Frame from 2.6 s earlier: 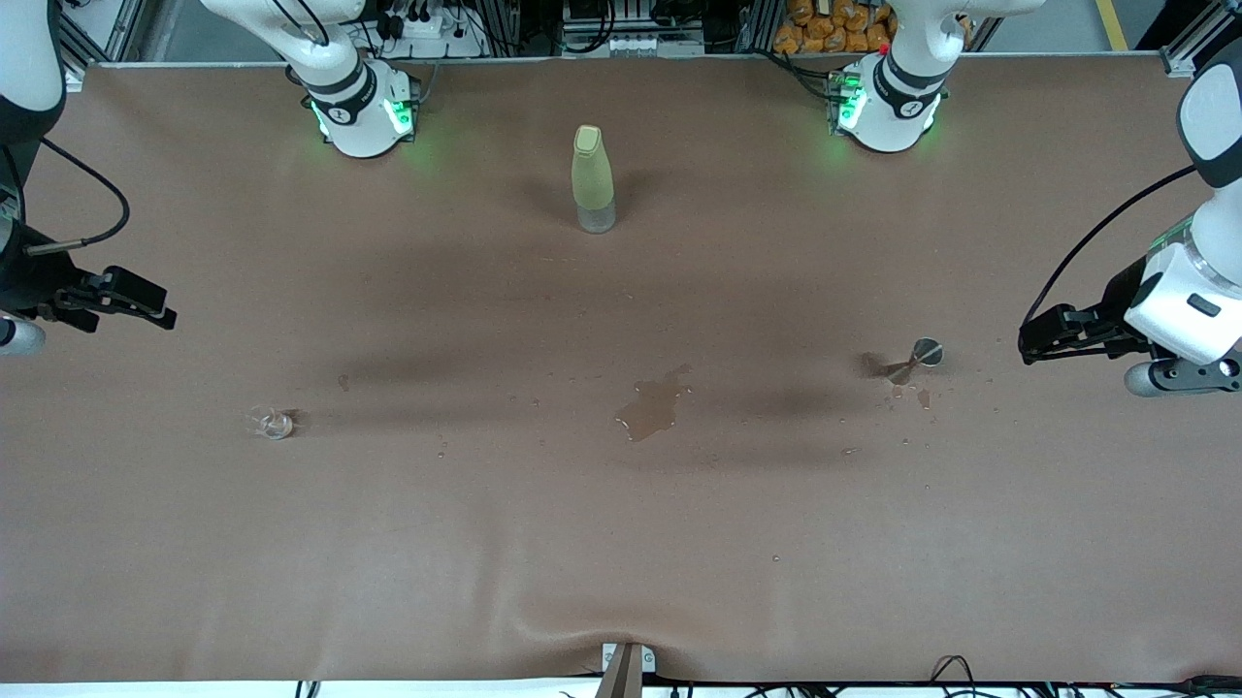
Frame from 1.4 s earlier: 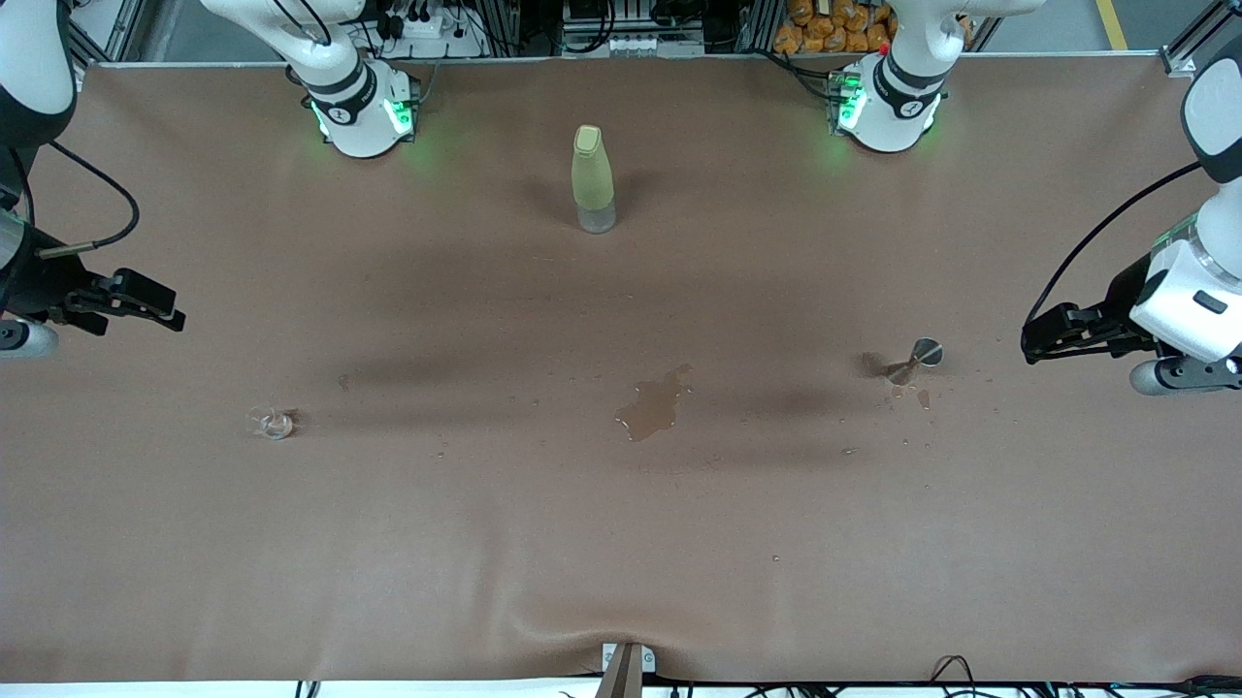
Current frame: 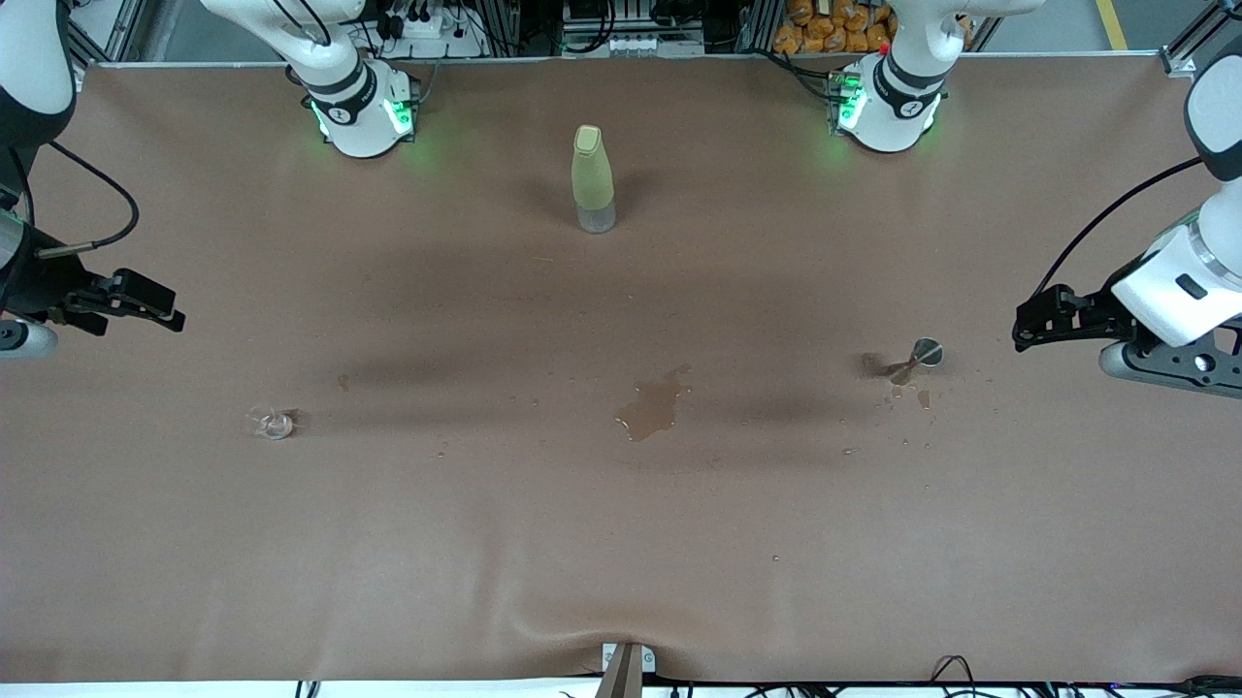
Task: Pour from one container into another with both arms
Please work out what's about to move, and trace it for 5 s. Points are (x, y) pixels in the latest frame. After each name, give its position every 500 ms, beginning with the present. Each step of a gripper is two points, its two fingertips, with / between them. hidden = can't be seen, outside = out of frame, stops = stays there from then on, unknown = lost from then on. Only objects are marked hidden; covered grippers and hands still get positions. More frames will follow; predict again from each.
metal jigger: (918, 361) (918, 361) (918, 361) (918, 361) (918, 361) (918, 361) (918, 361) (918, 361) (921, 368) (926, 378) (921, 388)
robot's left gripper: (1020, 345)/(1100, 360) (1050, 337)/(1113, 382) (1035, 344)/(1066, 412) (994, 343)/(995, 407) (953, 348)/(947, 402) (941, 342)/(934, 393) (923, 343)/(915, 393) (911, 345)/(905, 383) (906, 356)/(903, 373) (919, 374)/(917, 386) (906, 389)/(905, 401)
robot's right gripper: (107, 328)/(178, 325) (107, 328)/(179, 325) (119, 330)/(190, 326) (119, 331)/(191, 327) (120, 331)/(191, 327) (129, 331)/(200, 326) (166, 333)/(236, 325) (206, 359)/(269, 326) (178, 396)/(218, 344) (217, 424)/(235, 368) (213, 458)/(233, 403)

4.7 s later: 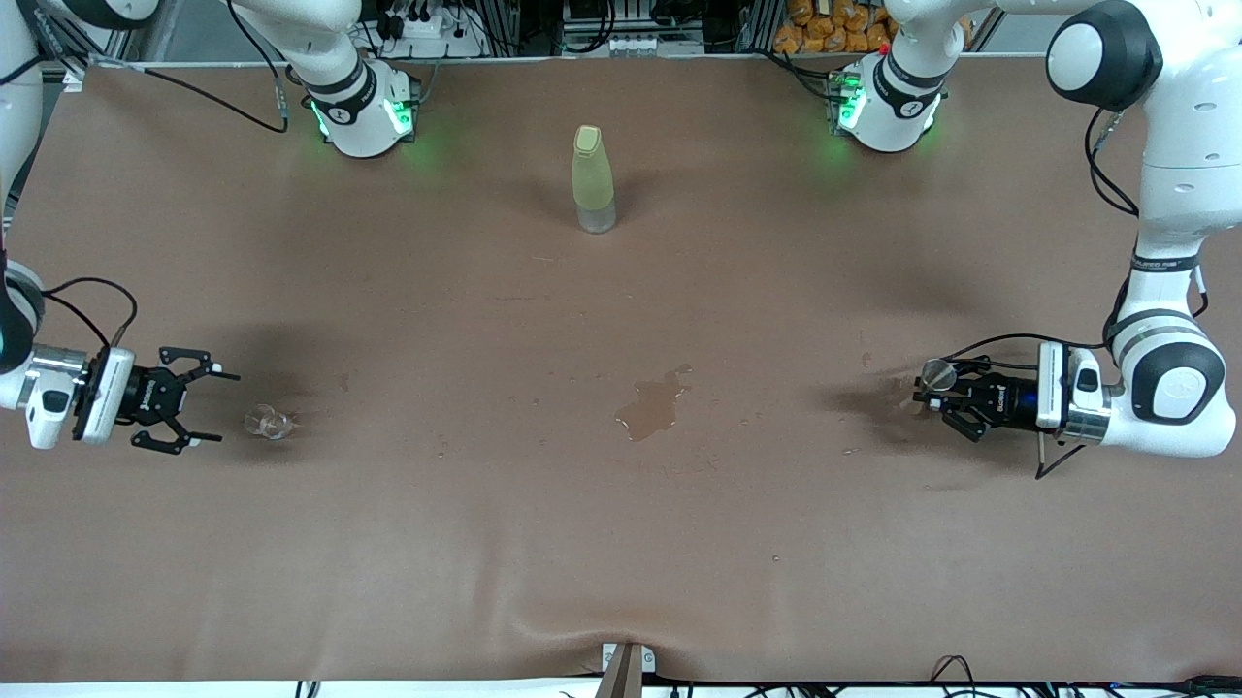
small clear glass: (274, 423) (274, 423) (274, 423) (274, 423) (274, 423) (270, 429) (291, 436) (382, 408) (467, 364) (528, 337) (529, 320)
metal jigger: (928, 382) (918, 393) (862, 412) (768, 419) (674, 424) (606, 406) (552, 388) (531, 378) stops
robot's left gripper: (915, 383)/(913, 395) (902, 394)/(902, 406) (846, 414)/(845, 427) (750, 425)/(750, 438) (663, 427)/(664, 441) (592, 410)/(592, 423) (541, 389)/(541, 402) (519, 376)/(519, 388) stops
robot's right gripper: (220, 436)/(237, 380) (215, 458)/(235, 404) (234, 450)/(251, 399) (257, 452)/(273, 402) (265, 444)/(275, 411) (266, 440)/(273, 412) (291, 450)/(294, 419) (385, 441)/(388, 406) (479, 378)/(481, 343) (540, 352)/(544, 318) (538, 334)/(541, 303)

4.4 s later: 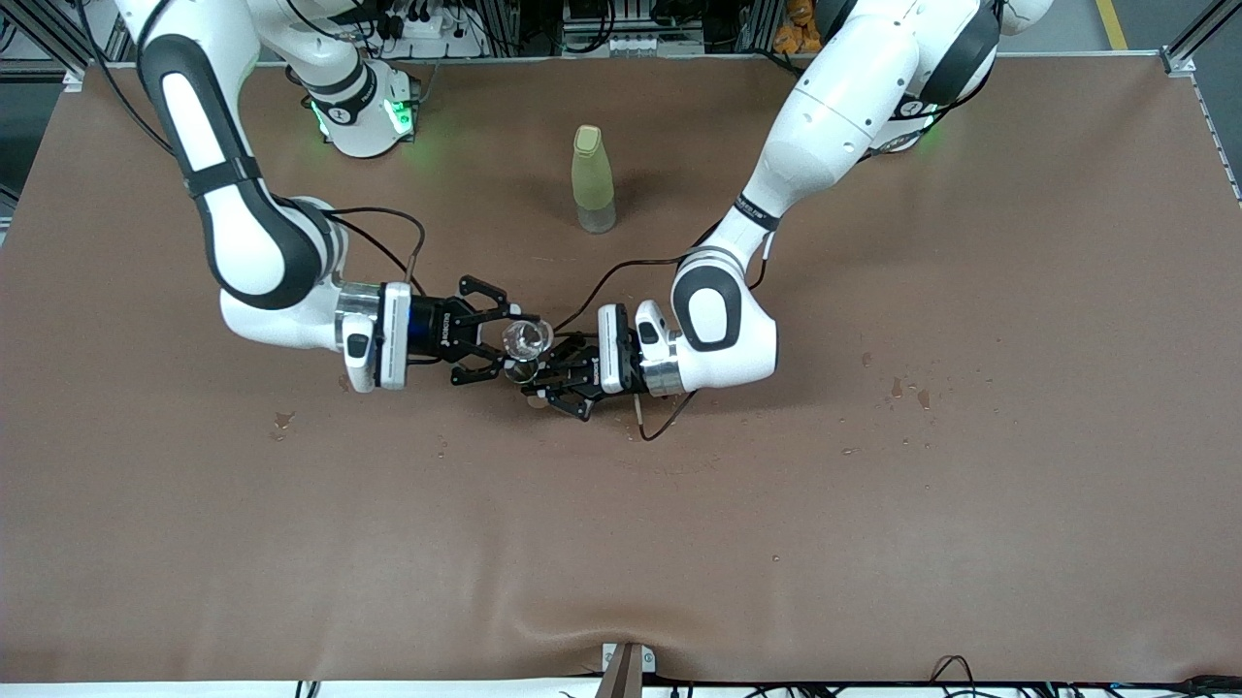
small clear glass: (528, 339) (529, 322) (528, 314) (524, 321) (524, 326) (526, 326) (529, 329) (530, 331) (530, 334) (528, 337) (490, 354)
metal jigger: (526, 374) (526, 375) (526, 376) (526, 376) (526, 377) (526, 378) (526, 378) (526, 378) (526, 378) (526, 378) (559, 400)
robot's right gripper: (538, 355)/(542, 321) (538, 336)/(541, 304) (539, 327)/(541, 298) (533, 334)/(535, 307) (535, 341)/(536, 318) stops

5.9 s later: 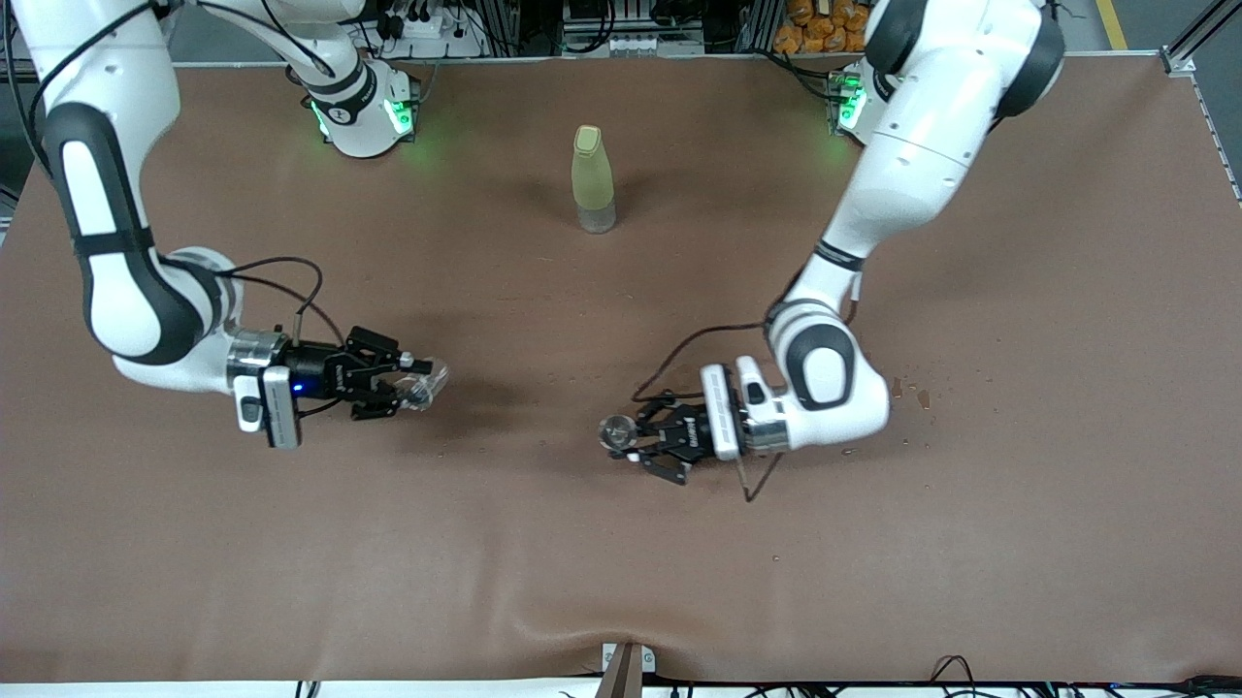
small clear glass: (423, 384) (343, 417) (289, 425) (279, 415) stops
metal jigger: (617, 438) (727, 423) (827, 407) (904, 395) (939, 391) stops
robot's left gripper: (605, 440)/(606, 454) (709, 426)/(709, 440) (820, 402)/(819, 415) (894, 398)/(894, 411) (927, 391)/(929, 403) (926, 389)/(927, 400) (925, 389)/(927, 400) (926, 383)/(930, 409) (967, 375)/(975, 424) (1040, 390)/(1050, 442) (1067, 387)/(1080, 451)
robot's right gripper: (434, 395)/(435, 369) (350, 448)/(357, 418) (282, 436)/(291, 408) (276, 434)/(285, 407) (268, 435)/(280, 400) (220, 448)/(239, 397) (145, 454)/(161, 393) (145, 437)/(167, 368) (131, 405)/(178, 344) (112, 331)/(184, 293) (43, 278)/(114, 269)

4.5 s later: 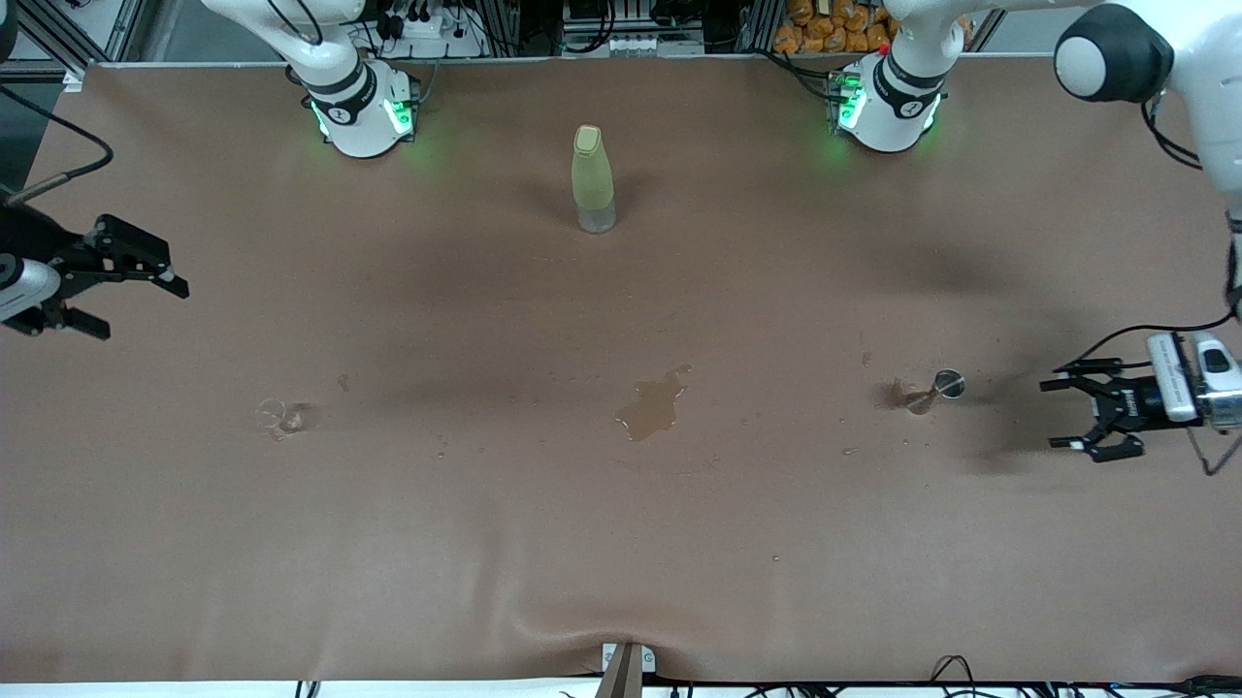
robot's left gripper: (1039, 389)/(1049, 442) (1067, 387)/(1080, 451) (1060, 384)/(1081, 454) (1057, 393)/(1109, 453) (1016, 407)/(1085, 428) (1008, 409)/(1083, 416) (1037, 402)/(1112, 403) (1050, 404)/(1119, 397) (1059, 384)/(1129, 379) (1052, 363)/(1120, 360) (1017, 357)/(1090, 356)
robot's right gripper: (112, 331)/(184, 293) (43, 278)/(115, 270) (43, 267)/(116, 269) (59, 271)/(132, 272) (66, 277)/(140, 277) (52, 282)/(129, 283) (40, 285)/(118, 286) (52, 287)/(129, 287) (60, 288)/(136, 287) stops

